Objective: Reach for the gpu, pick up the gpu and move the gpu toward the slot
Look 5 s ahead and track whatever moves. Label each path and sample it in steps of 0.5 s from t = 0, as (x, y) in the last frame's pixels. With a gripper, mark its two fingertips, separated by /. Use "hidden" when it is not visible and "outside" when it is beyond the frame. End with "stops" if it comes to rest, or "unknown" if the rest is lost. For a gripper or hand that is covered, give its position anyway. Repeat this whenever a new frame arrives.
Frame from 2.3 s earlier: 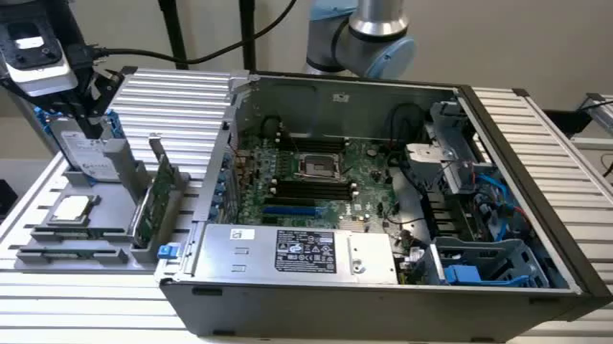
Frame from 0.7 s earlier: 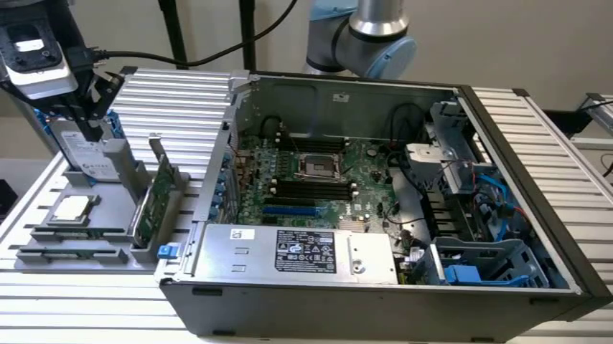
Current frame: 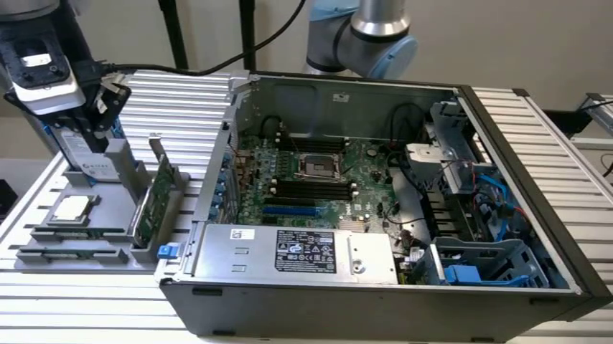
black two-finger gripper: (96, 152)/(103, 151) (111, 157)/(118, 156) (120, 160)/(127, 159) (120, 160)/(127, 159) (120, 160)/(127, 159) (116, 160)/(130, 159) (111, 160)/(135, 159) (107, 163)/(136, 162) (107, 168)/(136, 166) (109, 172)/(137, 170) (112, 176)/(140, 174)

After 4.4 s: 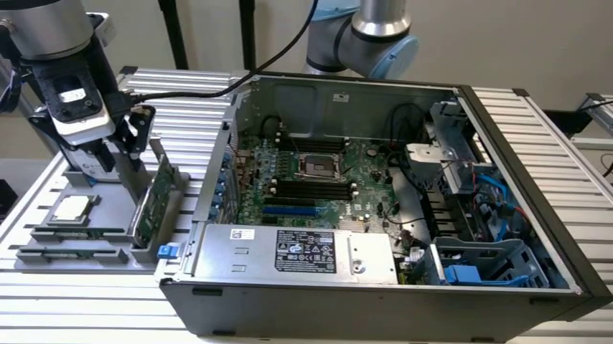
black two-finger gripper: (108, 171)/(137, 169) (111, 175)/(139, 173) (114, 179)/(142, 177) (118, 183)/(145, 181) (122, 187)/(148, 185) (126, 192)/(153, 190) (129, 196)/(155, 194) (131, 200)/(158, 198) (134, 201)/(160, 199) stops

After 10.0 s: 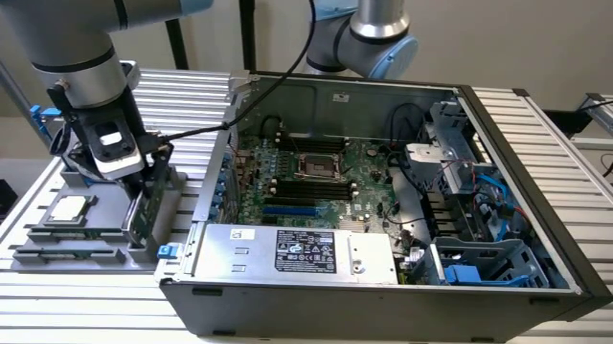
green graphics card: (148, 198) (145, 190) (142, 181) (139, 173) (136, 165) (141, 155) (148, 144) (161, 138) (176, 134) (193, 132) (210, 131)
black two-finger gripper: (134, 198)/(149, 196) (132, 188)/(147, 186) (129, 177)/(145, 175) (127, 167)/(143, 165) (124, 157)/(140, 155) (129, 144)/(146, 143) (136, 131)/(153, 130) (149, 122)/(166, 122) (165, 117)/(183, 118) (183, 116)/(201, 117) (201, 113)/(219, 114)

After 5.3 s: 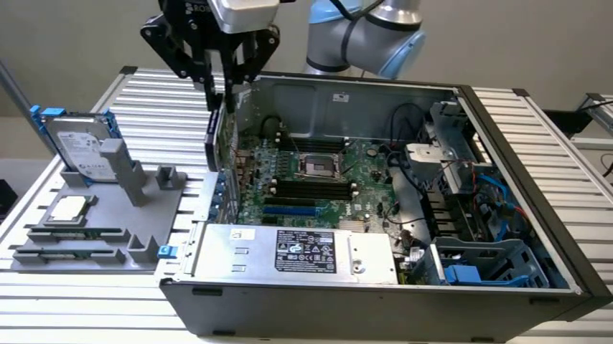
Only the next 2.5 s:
green graphics card: (221, 130) (239, 131) (259, 131) (279, 133) (298, 135) (313, 137)
black two-finger gripper: (213, 111)/(230, 112) (232, 111)/(250, 112) (253, 111)/(270, 112) (273, 113)/(289, 114) (291, 117)/(308, 118) (306, 119)/(323, 120)

